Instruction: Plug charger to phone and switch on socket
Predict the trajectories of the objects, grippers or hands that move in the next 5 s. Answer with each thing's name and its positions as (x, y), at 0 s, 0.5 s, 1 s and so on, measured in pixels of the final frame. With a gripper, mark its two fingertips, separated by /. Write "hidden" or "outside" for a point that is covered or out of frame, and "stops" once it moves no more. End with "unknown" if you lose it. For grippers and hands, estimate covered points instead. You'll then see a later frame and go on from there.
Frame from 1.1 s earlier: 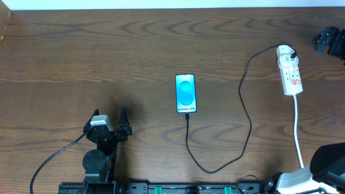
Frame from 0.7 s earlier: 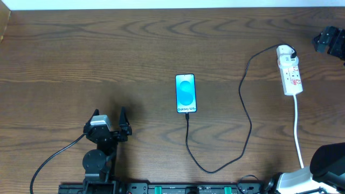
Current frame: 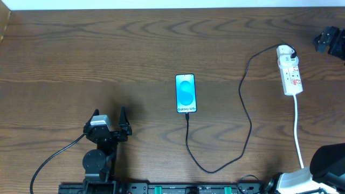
robot's right gripper: (315, 40)/(344, 48) (302, 32)/(335, 33) (282, 68)/(316, 66) (270, 98)/(302, 97) (269, 108)/(301, 108) (262, 108)/(293, 107) stops

